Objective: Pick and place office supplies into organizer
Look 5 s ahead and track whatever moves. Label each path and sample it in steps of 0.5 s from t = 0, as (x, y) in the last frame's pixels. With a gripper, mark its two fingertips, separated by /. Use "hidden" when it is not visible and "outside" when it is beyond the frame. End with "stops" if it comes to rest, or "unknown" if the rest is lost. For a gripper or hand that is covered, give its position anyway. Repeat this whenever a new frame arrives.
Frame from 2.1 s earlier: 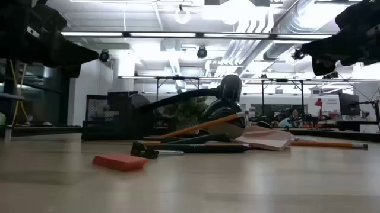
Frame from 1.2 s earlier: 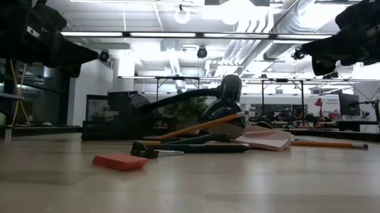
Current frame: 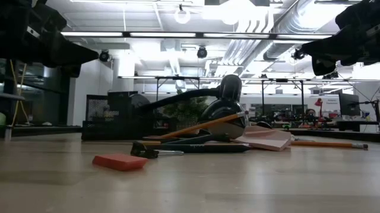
robot's left gripper: (97, 56)/(97, 56) (97, 56)/(97, 56) (97, 56)/(97, 56) (98, 57)/(98, 57) (98, 56)/(98, 56) (101, 46)/(101, 46) stops
robot's right gripper: (302, 49)/(301, 50) (302, 49)/(301, 50) (302, 49)/(301, 50) (302, 49)/(301, 49) (299, 50)/(299, 50) (289, 63)/(289, 65) (292, 72)/(293, 72) (299, 105)/(300, 106) (303, 129)/(304, 129) (302, 138)/(303, 138) (301, 139)/(301, 138)

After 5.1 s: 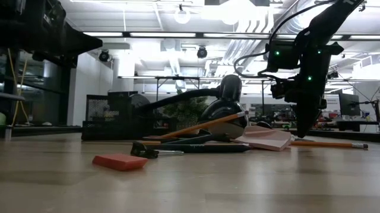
black binder clip: (299, 140) (299, 140) (299, 140) (299, 140) (298, 137) (295, 128) (270, 114) (214, 100) (158, 86) (120, 89) (114, 106)
robot's left gripper: (102, 44)/(102, 44) (102, 44)/(102, 44) (102, 44)/(102, 44) (102, 44)/(102, 44) (102, 44)/(102, 44) (102, 44)/(102, 44) (102, 44)/(102, 44) (102, 44)/(102, 44) (92, 52)/(92, 52) (70, 53)/(69, 53) (69, 54)/(69, 54)
robot's right gripper: (301, 139)/(301, 138) (300, 138)/(301, 138) (300, 139)/(301, 138) (306, 146)/(307, 145) (306, 146)/(306, 146) (303, 132)/(303, 132) (271, 100)/(271, 100) (213, 79)/(213, 79) (155, 84)/(155, 84) (122, 90)/(122, 90) (118, 109)/(118, 109)

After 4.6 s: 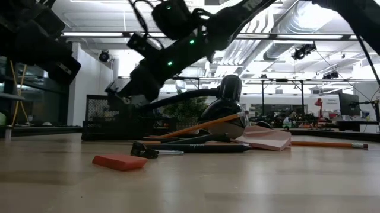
black binder clip: (115, 92) (113, 109) hidden hidden hidden hidden hidden hidden hidden hidden hidden
robot's left gripper: (69, 53)/(69, 53) (69, 54)/(69, 54) (69, 54)/(69, 54) (69, 54)/(69, 54) (69, 54)/(69, 54) (77, 58)/(77, 58) (92, 53)/(92, 53) (96, 50)/(96, 50) (116, 42)/(116, 42) (149, 55)/(149, 55) (179, 57)/(179, 57)
robot's right gripper: (119, 94)/(119, 94) (118, 110)/(118, 109) (118, 107)/(121, 103) (156, 99)/(154, 99) (193, 96)/(189, 98) (211, 77)/(209, 79) (225, 86)/(224, 88) (236, 99)/(235, 100) (242, 101)/(241, 101) (280, 92)/(279, 92) (304, 89)/(303, 89)

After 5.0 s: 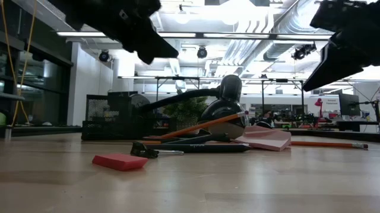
orange pencil: (204, 125) (204, 125) (204, 125) (204, 125) (204, 125) (204, 125) (204, 125) (200, 119) (196, 113) (186, 102) (157, 68)
robot's left gripper: (179, 57)/(179, 57) (218, 76)/(218, 75) (231, 94)/(233, 92) (227, 98)/(230, 95) (227, 104)/(231, 102) (228, 115)/(232, 114) (230, 122)/(234, 122) (229, 122)/(233, 123) (230, 123)/(230, 123) (222, 88)/(222, 88) (183, 61)/(183, 61)
robot's right gripper: (304, 89)/(303, 89) (304, 84)/(304, 84) (304, 84)/(303, 83) (303, 83)/(302, 82) (302, 82)/(302, 82) (302, 82)/(301, 81) (302, 81)/(301, 81) (301, 81)/(301, 81) (301, 81)/(300, 80) (300, 80)/(299, 79) (292, 72)/(293, 71)

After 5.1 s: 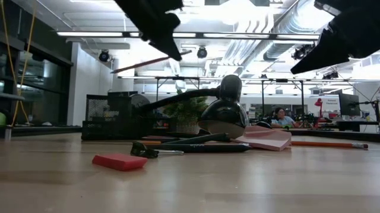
orange pencil: (151, 62) (139, 55) (130, 60) (126, 67) (127, 80) (126, 91) (125, 97) (123, 101) stops
robot's left gripper: (178, 59)/(178, 59) (160, 42)/(160, 42) (143, 45)/(144, 45) (139, 49)/(139, 49) (144, 65)/(144, 65) (143, 77)/(143, 77) (140, 85)/(141, 85) (141, 86)/(143, 87) (142, 70)/(148, 71) (157, 43)/(158, 39) (147, 49)/(143, 44)
robot's right gripper: (291, 71)/(292, 71) (286, 70)/(288, 69) (277, 70)/(279, 69) stops

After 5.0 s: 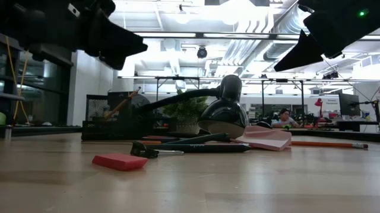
black pen: (195, 140) (195, 140) (195, 140) (195, 140) (195, 140) (195, 140) (195, 140) (195, 140) (195, 139) (197, 123) (204, 71)
robot's left gripper: (147, 49)/(143, 44) (158, 85)/(155, 81) (150, 102)/(148, 100) (144, 112)/(142, 111) (143, 113)/(141, 112) (143, 113)/(141, 112) (144, 113)/(141, 112) (144, 113)/(142, 112) (144, 113)/(142, 112) (145, 112)/(144, 112) (134, 94)/(132, 95)
robot's right gripper: (275, 69)/(277, 69) (253, 71)/(252, 71) (234, 89)/(229, 88) (226, 117)/(218, 115) (223, 132)/(215, 130) (223, 136)/(215, 134) (222, 136)/(214, 133) (221, 141)/(213, 139) (218, 140)/(216, 140) (223, 118)/(221, 117) (229, 71)/(228, 71)

